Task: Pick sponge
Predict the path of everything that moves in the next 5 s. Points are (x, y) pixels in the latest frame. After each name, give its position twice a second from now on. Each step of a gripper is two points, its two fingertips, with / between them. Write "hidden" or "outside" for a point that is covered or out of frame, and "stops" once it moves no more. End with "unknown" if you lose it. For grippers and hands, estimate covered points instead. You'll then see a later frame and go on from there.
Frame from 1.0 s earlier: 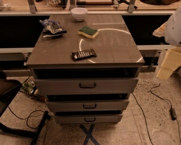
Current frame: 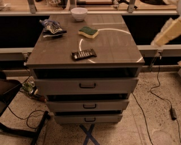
robot gripper: (153, 44)/(165, 1) (145, 22)/(160, 0) (145, 17)/(159, 0) (129, 23)/(144, 4) (113, 29)/(129, 8) (100, 34)/(116, 12) (92, 37)/(107, 18) (88, 38)/(103, 22) (86, 39)/(100, 24) (84, 41)/(97, 27) (84, 40)/(93, 29)

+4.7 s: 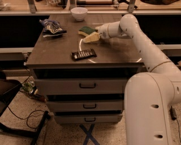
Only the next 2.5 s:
green and yellow sponge: (88, 32) (85, 32) (84, 32) (84, 32) (84, 32) (85, 23)
robot gripper: (84, 41)/(96, 28) (84, 39)/(92, 29) (85, 38)/(90, 30) (85, 38)/(90, 30) (85, 38)/(90, 30) (87, 29)/(93, 20)

